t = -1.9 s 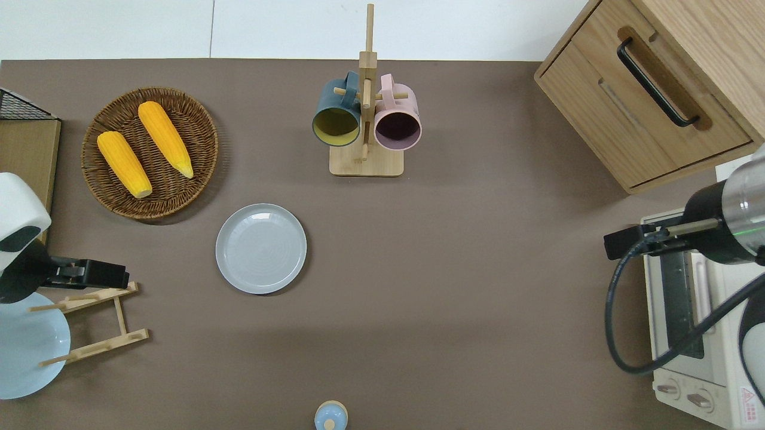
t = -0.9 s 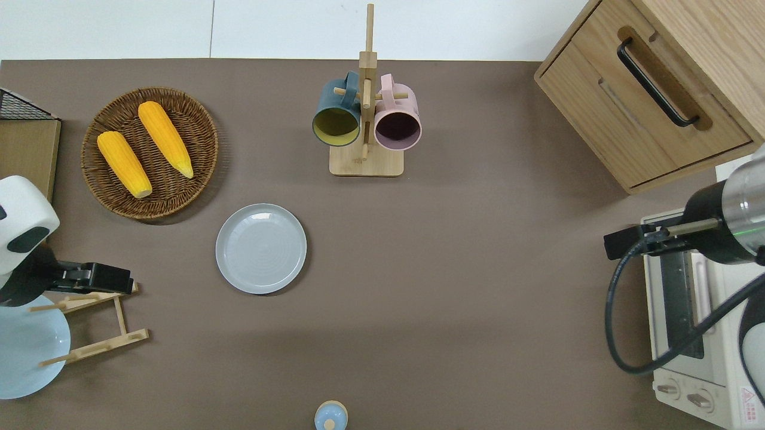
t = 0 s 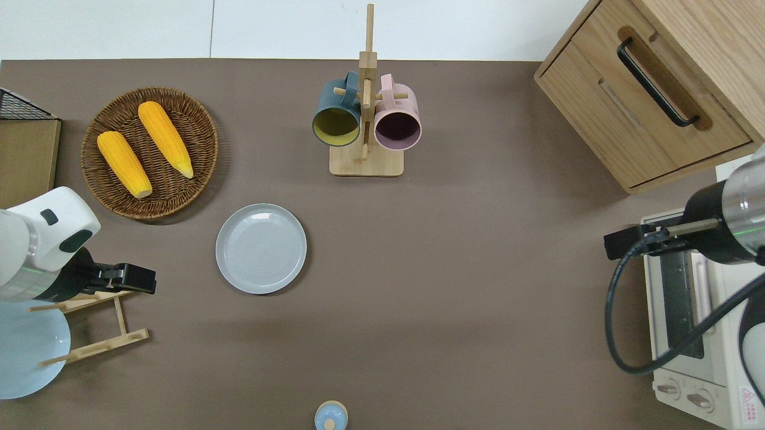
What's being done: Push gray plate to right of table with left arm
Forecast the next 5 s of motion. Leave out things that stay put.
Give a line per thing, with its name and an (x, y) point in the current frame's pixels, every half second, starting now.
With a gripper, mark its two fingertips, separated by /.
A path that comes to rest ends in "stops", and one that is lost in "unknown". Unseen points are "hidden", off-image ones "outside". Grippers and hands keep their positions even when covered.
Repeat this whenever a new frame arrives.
gray plate: (261, 248) (261, 248) (261, 248) (261, 248) (261, 248) (261, 248) (261, 248) (261, 249) (262, 251) (266, 251) (307, 254)
robot's left gripper: (152, 288)/(97, 289) (165, 283)/(113, 288) (178, 279)/(128, 286) (200, 274)/(154, 283) (218, 267)/(174, 277) (231, 264)/(190, 274) (239, 262)/(199, 273) (234, 265)/(210, 271) (227, 266)/(223, 267) (229, 266)/(227, 266) (271, 271)/(269, 272)

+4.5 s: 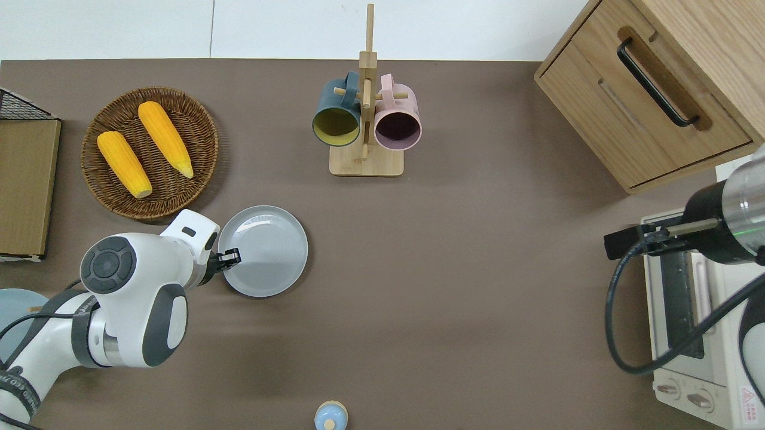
gray plate: (263, 251) (304, 253) (346, 256) (386, 259) (419, 263) (448, 267) (469, 272) (484, 277) (493, 279) stops
robot's left gripper: (228, 265)/(226, 266) (268, 270)/(266, 271) (311, 275)/(309, 276) (352, 282)/(350, 283) (389, 288)/(388, 289) (413, 287)/(412, 288) (439, 297)/(437, 298) (457, 304)/(455, 305) (465, 296)/(447, 308) (470, 282)/(434, 306) (429, 258)/(389, 282)

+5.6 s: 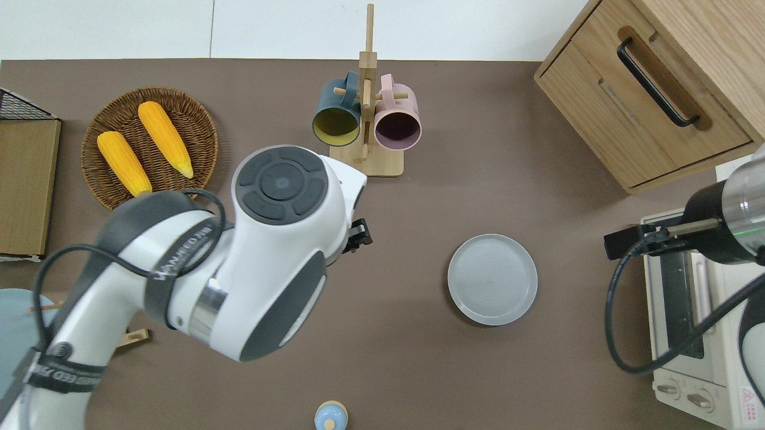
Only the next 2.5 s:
robot's left gripper: (345, 246)/(292, 264) (250, 230)/(189, 245) (179, 224)/(116, 241) (135, 228)/(75, 242) (157, 241)/(98, 246) (162, 241)/(104, 243)

